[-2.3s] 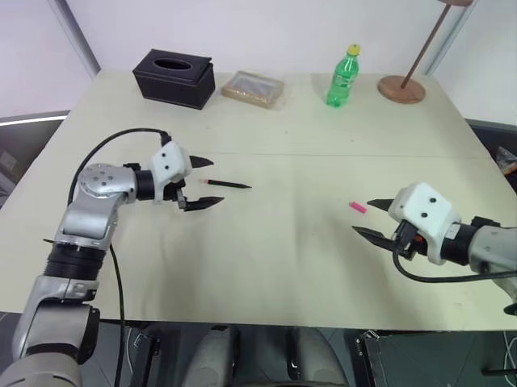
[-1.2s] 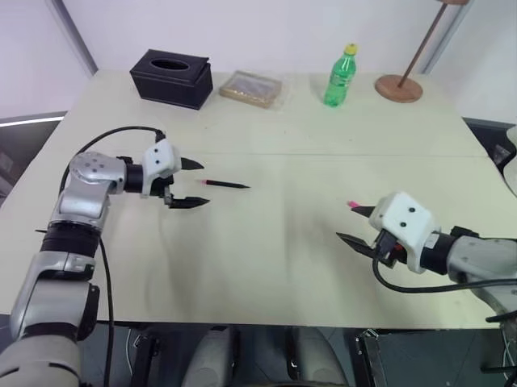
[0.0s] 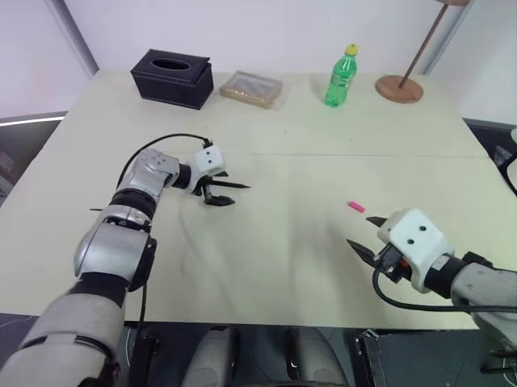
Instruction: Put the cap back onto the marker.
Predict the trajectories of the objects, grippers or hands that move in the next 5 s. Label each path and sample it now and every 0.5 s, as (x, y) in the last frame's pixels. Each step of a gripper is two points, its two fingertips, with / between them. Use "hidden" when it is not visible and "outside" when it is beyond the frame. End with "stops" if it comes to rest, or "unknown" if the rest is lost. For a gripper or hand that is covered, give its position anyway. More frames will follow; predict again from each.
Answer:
black marker: (224, 184) (223, 188) (221, 193) (225, 196) (245, 187) (247, 183) (244, 182) (245, 182) (251, 184) (263, 191) (271, 188)
pink marker cap: (356, 206) (356, 206) (356, 206) (356, 206) (356, 206) (356, 206) (356, 206) (354, 206) (349, 206) (330, 197) (317, 197)
left gripper: (229, 175)/(236, 202) (229, 181)/(234, 200) (229, 189)/(232, 199) (235, 193)/(235, 197) (253, 184)/(253, 189) (255, 181)/(255, 186) (252, 179)/(252, 185) (253, 180)/(253, 185) (259, 181)/(258, 187) (271, 189)/(271, 195) (279, 187)/(278, 192)
right gripper: (365, 219)/(346, 239) (368, 218)/(348, 239) (369, 218)/(349, 239) (369, 214)/(350, 235) (369, 197)/(353, 214) (358, 195)/(346, 211) (353, 197)/(341, 213) (352, 202)/(344, 212) (347, 202)/(343, 210) (329, 193)/(326, 200) (316, 193)/(313, 201)

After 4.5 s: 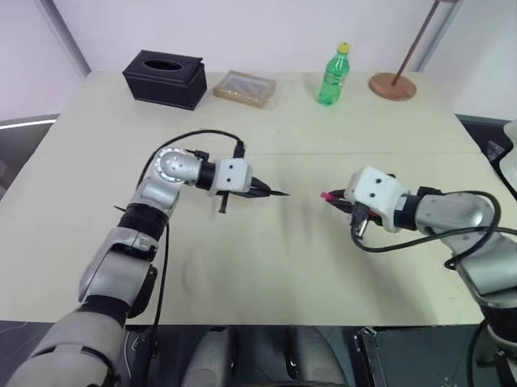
black marker: (263, 191) (271, 188) (275, 188) (275, 190) stops
pink marker cap: (330, 197) (317, 197) (312, 196) (311, 194) (310, 195) (307, 196) (304, 197) (301, 199) stops
left gripper: (271, 189)/(271, 195) (279, 187)/(278, 192) (282, 186)/(281, 192) (282, 188)/(281, 194) stops
right gripper: (329, 193)/(326, 200) (316, 193)/(313, 201) (311, 191)/(307, 199) (310, 190)/(306, 198) (308, 191)/(305, 198) (306, 192)/(303, 199) (303, 193)/(301, 200) (300, 195)/(298, 202) stops

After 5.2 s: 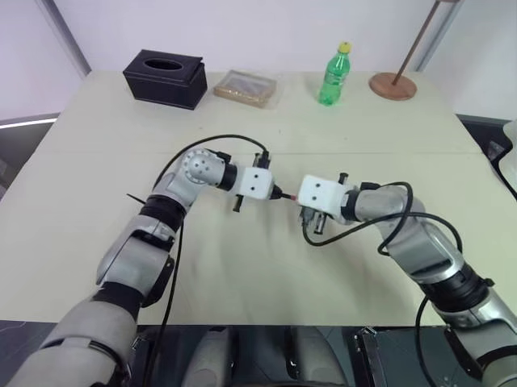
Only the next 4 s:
black marker: (278, 193) (279, 191) (277, 193) (277, 193) (275, 192) (282, 198) (258, 200) (221, 209) (191, 218)
pink marker cap: (298, 199) (299, 197) (297, 198) (296, 198) (294, 195) (301, 202) (279, 201) (235, 199) (201, 198)
left gripper: (283, 192)/(281, 198) (283, 190)/(282, 196) (281, 191)/(280, 197) (281, 191)/(280, 197) (279, 190)/(279, 196) (287, 196)/(286, 202) (264, 197)/(263, 202) (226, 203)/(227, 207) (195, 210)/(200, 212)
right gripper: (300, 196)/(297, 202) (300, 194)/(297, 200) (298, 195)/(296, 202) (296, 194)/(294, 201) (295, 192)/(292, 198) (301, 187)/(288, 209) (330, 198)/(313, 221) (321, 205)/(304, 229) (313, 210)/(296, 235)

